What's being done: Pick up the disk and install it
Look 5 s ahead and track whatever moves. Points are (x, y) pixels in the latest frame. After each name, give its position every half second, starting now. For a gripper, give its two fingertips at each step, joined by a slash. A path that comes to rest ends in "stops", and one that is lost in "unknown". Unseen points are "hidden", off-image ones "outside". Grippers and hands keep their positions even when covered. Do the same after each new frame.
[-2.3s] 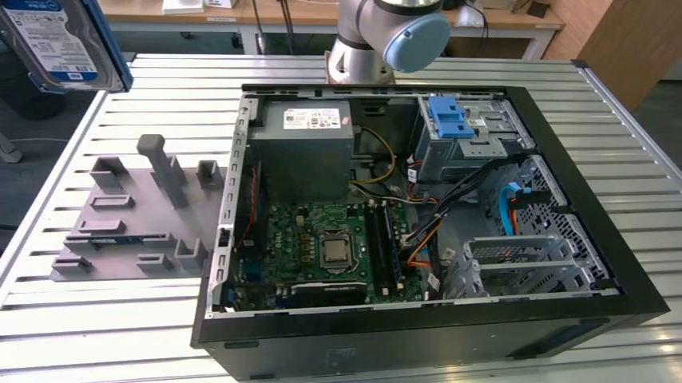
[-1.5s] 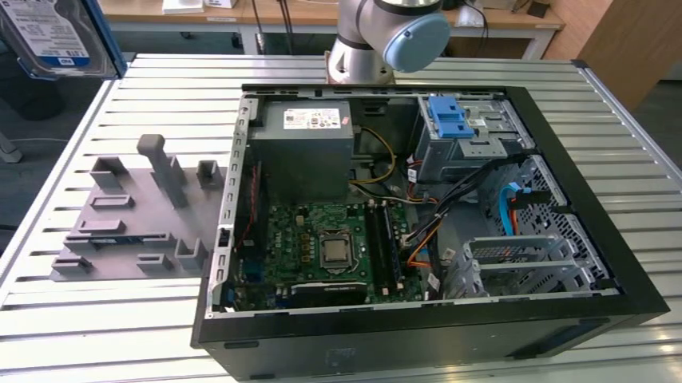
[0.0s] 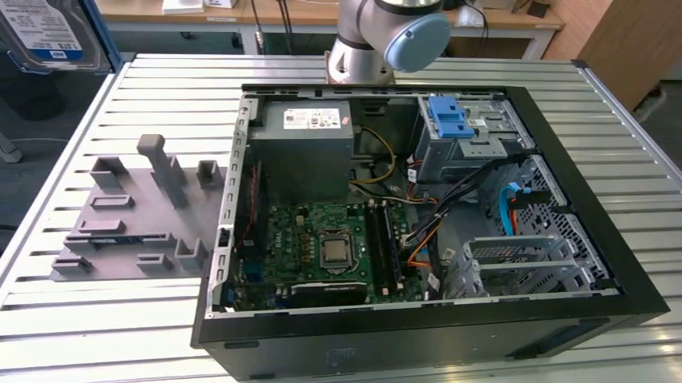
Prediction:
hard disk in blue caddy: (39, 10) (53, 10) (57, 10) (59, 11) (62, 11) (66, 11) (69, 12) (76, 12) (79, 12) stops

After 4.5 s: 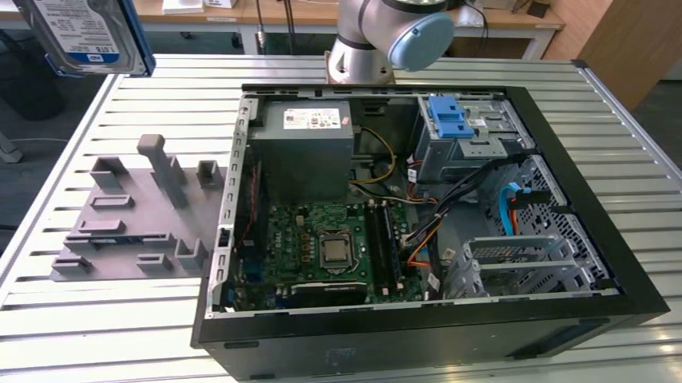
hard disk in blue caddy: (80, 12) (83, 12) (87, 12) (90, 12) (92, 12) (93, 12) (97, 12) (100, 12) (104, 12) (106, 14) (108, 16)

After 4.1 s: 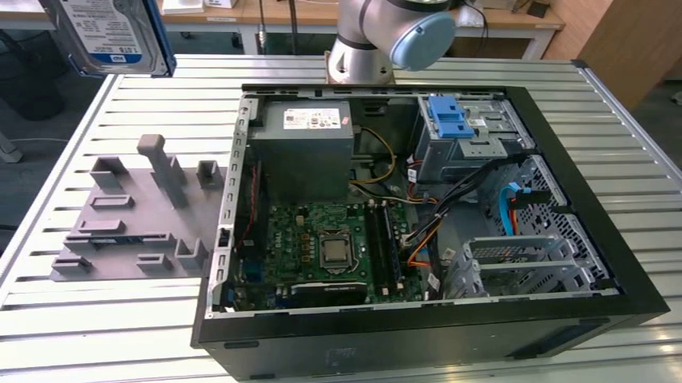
hard disk in blue caddy: (104, 12) (106, 14) (108, 16) (110, 19) (111, 23) (112, 29) (123, 32) (140, 33) (139, 36) (139, 38) (136, 42)
gripper: outside outside outside outside outside outside outside/(62, 0) outside/(81, 2) outside/(81, 4) outside/(79, 7) outside/(77, 9)

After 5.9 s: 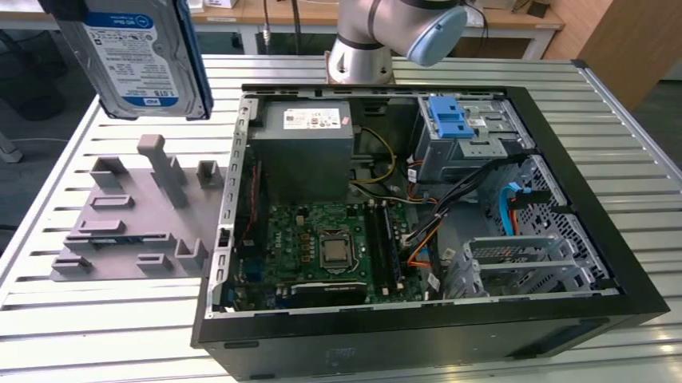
hard disk in blue caddy: (140, 52) (163, 53) (186, 54) (208, 55) (230, 56) (250, 56) (257, 60) (262, 65) (271, 69) (289, 70) (309, 72)
gripper: (90, 6)/(78, 21) (115, 8)/(104, 22) (142, 8)/(132, 23) (167, 9)/(159, 24) (191, 10)/(184, 25) (213, 11)/(208, 26) (224, 14)/(219, 28) (224, 21)/(219, 36) (231, 24)/(226, 39) (249, 26)/(246, 42) (274, 28)/(272, 44)

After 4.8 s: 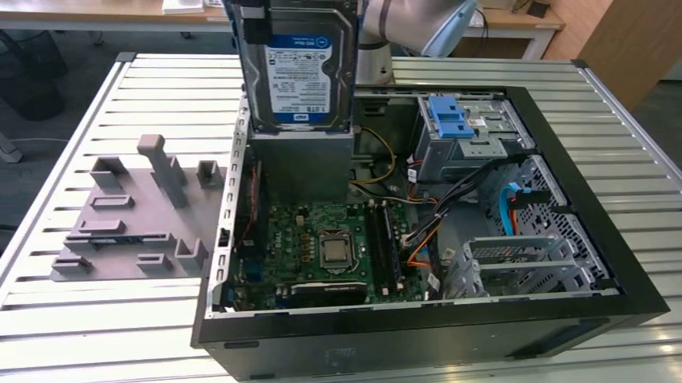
hard disk in blue caddy: (299, 71) (325, 73) (348, 75) (370, 77) (375, 81) (379, 86) (385, 88) (388, 90) (389, 91) (390, 92) (392, 98)
gripper: (264, 27)/(262, 43) (289, 30)/(288, 45) (314, 32)/(314, 47) (335, 34)/(336, 49) (339, 37)/(340, 53) (342, 43)/(343, 59) (351, 46)/(353, 62) (352, 46)/(354, 62) (352, 46)/(354, 62) (353, 47)/(355, 64) (354, 54)/(356, 71)

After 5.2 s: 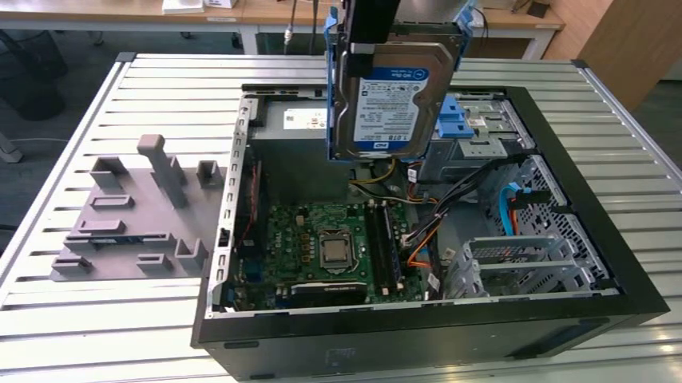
hard disk in blue caddy: (393, 101) (399, 103) (408, 105) (409, 110) (411, 115) (411, 117) (413, 121) (416, 128) (421, 139) (435, 144) (445, 150)
gripper: (354, 56)/(357, 74) (359, 60)/(362, 78) (371, 62)/(374, 80) (372, 66)/(375, 84) (373, 73)/(376, 91) (373, 73)/(377, 92) (374, 75)/(377, 94) (376, 87)/(380, 107) (380, 97)/(384, 119) (397, 101)/(402, 123) (407, 106)/(412, 129)

